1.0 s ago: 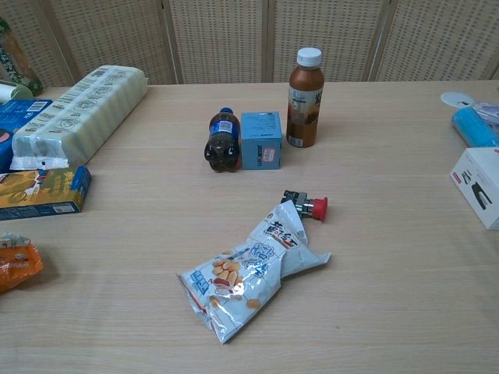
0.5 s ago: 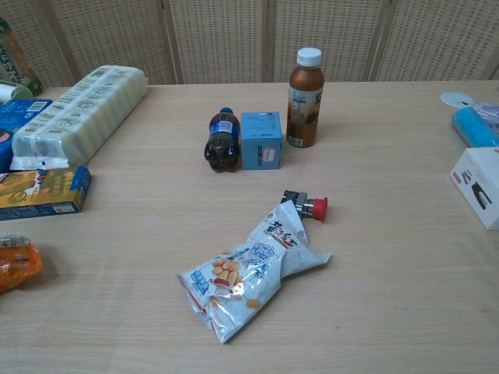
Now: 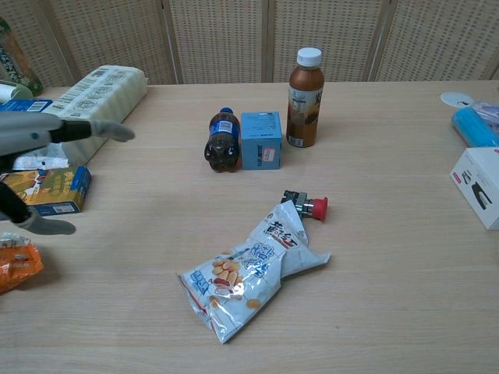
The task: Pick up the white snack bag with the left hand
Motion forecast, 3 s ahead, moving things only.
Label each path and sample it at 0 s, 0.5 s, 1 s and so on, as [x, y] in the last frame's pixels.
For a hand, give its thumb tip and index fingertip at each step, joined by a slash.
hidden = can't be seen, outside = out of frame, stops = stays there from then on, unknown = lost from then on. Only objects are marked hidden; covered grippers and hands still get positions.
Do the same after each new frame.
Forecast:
white snack bag: [249, 272] [249, 272] [249, 272] [264, 273] [248, 250] [208, 166] [194, 53]
five-fingered robot hand: [75, 229]/[134, 136] [179, 260]/[249, 182] [238, 292]/[310, 222] [267, 294]/[320, 244] [258, 255]/[284, 216] [217, 157]/[228, 126] [200, 36]/[212, 12]

